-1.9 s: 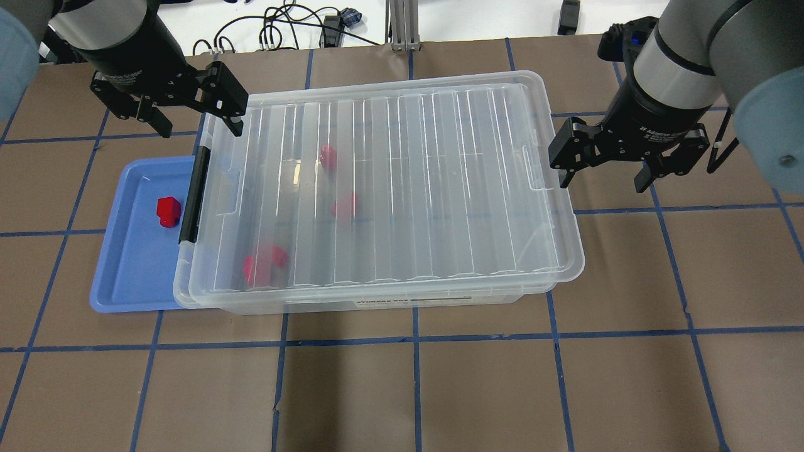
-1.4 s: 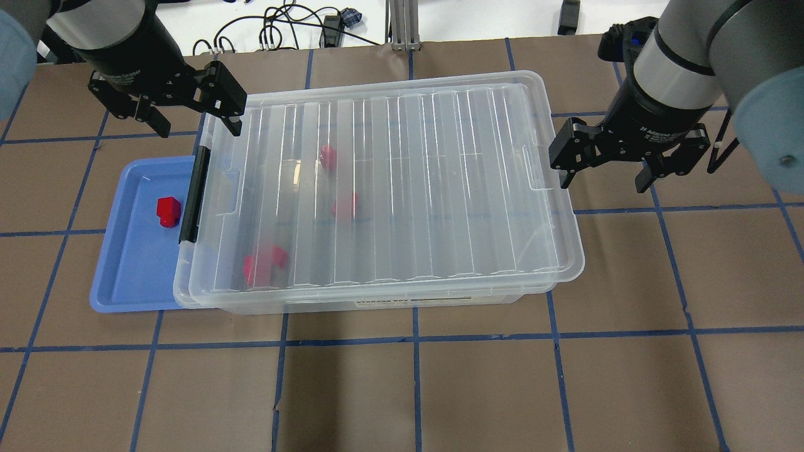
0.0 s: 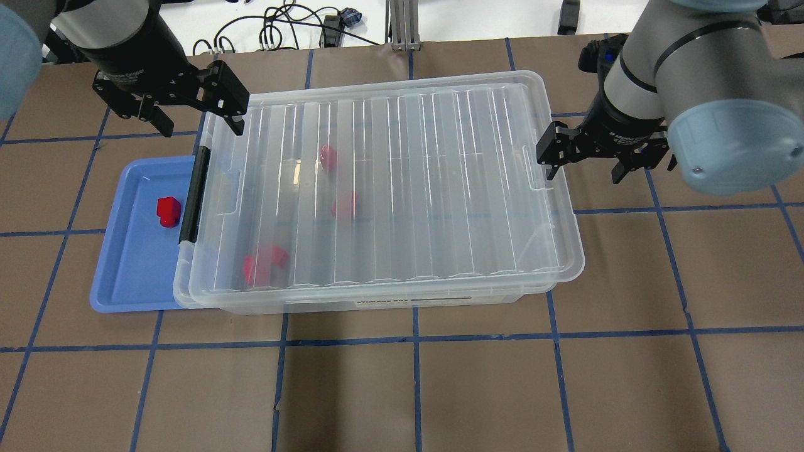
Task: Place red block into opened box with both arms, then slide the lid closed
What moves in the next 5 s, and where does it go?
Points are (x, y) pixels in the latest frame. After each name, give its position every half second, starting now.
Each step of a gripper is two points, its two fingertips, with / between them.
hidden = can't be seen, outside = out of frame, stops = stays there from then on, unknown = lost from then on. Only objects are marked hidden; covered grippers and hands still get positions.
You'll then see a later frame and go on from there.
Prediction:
clear plastic lid: (381, 185) (381, 185) (381, 185) (386, 184) (409, 183) (439, 182) (473, 181) (493, 179) (506, 178) (508, 178) (515, 178)
robot's left gripper: (174, 132)/(239, 129) (175, 131)/(240, 128) (176, 131)/(240, 128) (176, 131)/(240, 129) (175, 131)/(239, 129) (180, 137)/(243, 135) (164, 157)/(223, 153) (125, 179)/(177, 176) (116, 189)/(162, 190) (113, 196)/(155, 199) (130, 205)/(172, 202)
robot's right gripper: (551, 175)/(611, 178) (550, 174)/(607, 176) (551, 173)/(606, 174) (553, 173)/(608, 174) (574, 170)/(629, 172) (608, 168)/(664, 166) (642, 168)/(699, 164) (671, 163)/(728, 157) (680, 160)/(738, 152) (683, 161)/(740, 151) (691, 162)/(748, 153)

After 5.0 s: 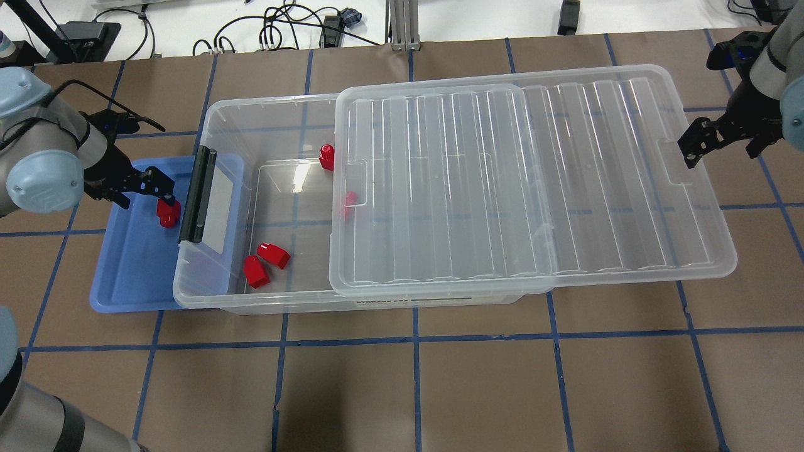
red block: (168, 211) (167, 213) (162, 211) (160, 198) (175, 166) (204, 149) (257, 170) (270, 197) (276, 215) (281, 222) (284, 226)
robot's left gripper: (129, 204)/(171, 202) (143, 218)/(182, 213) (153, 220)/(180, 216) (152, 208)/(168, 207) (144, 170)/(162, 169) (207, 152)/(227, 152) (256, 175)/(274, 176) (267, 201)/(284, 200) (272, 221)/(289, 220) (261, 206)/(293, 205) (235, 178)/(285, 177)
robot's right gripper: (690, 162)/(748, 153) (693, 163)/(750, 153) (700, 151)/(760, 142) (711, 140)/(777, 136) (709, 147)/(776, 144) (713, 146)/(781, 143) (717, 142)/(785, 138) (718, 140)/(787, 137) stops

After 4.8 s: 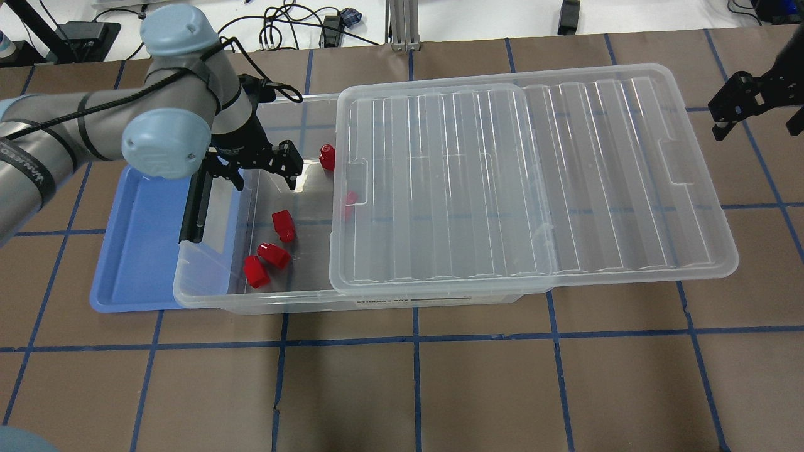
clear plastic lid: (518, 178) (518, 178) (518, 178) (518, 178) (518, 178) (511, 178) (487, 179) (445, 182) (415, 184) (389, 186) (378, 187)
robot's left gripper: (244, 187)/(291, 186) (214, 152)/(270, 150) (201, 132)/(262, 132) stops
robot's right gripper: (720, 134)/(788, 130) (716, 138)/(784, 135) (719, 146)/(785, 144) (735, 149)/(798, 152) (719, 157)/(778, 161) (699, 159)/(757, 163) (675, 157)/(733, 163) (630, 155)/(688, 161) (582, 158)/(639, 163) (563, 160)/(619, 163) (578, 138)/(639, 142)

